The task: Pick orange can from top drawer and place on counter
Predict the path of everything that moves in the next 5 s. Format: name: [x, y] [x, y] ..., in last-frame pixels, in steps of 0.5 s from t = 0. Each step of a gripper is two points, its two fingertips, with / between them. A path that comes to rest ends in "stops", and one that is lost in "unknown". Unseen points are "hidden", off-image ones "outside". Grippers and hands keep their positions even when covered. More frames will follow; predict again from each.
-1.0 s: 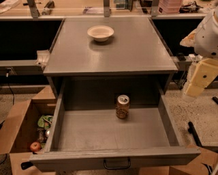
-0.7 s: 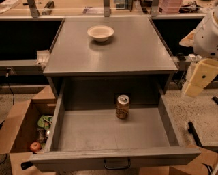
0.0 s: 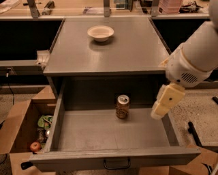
orange can: [123, 107] [123, 107] [123, 107] [123, 107] [123, 107] [123, 107] [123, 107] [123, 107] [123, 107] [123, 104] [126, 95]
robot gripper: [155, 117]/[160, 65] [144, 121]/[154, 74] [142, 122]/[153, 78] [137, 121]/[148, 81] [131, 121]/[144, 84] [125, 119]/[140, 86] [121, 118]/[137, 88] [117, 117]/[133, 91] [116, 113]/[128, 94] [117, 107]/[126, 93] [120, 98]/[129, 83]

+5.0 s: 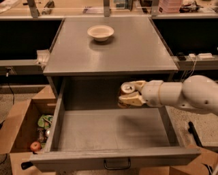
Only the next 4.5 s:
orange can: [126, 95] [128, 87] [131, 79] [123, 57] [115, 43] [112, 43] [109, 43] [109, 42] [109, 42] [112, 42]
robot gripper: [120, 98]/[129, 83] [122, 90]/[131, 74] [124, 82]/[134, 65] [117, 59]/[127, 43] [110, 44]/[120, 29] [107, 44]/[116, 30] [104, 43]/[112, 31] [103, 43]/[112, 31] [104, 43]/[112, 31] [103, 44]/[113, 28]

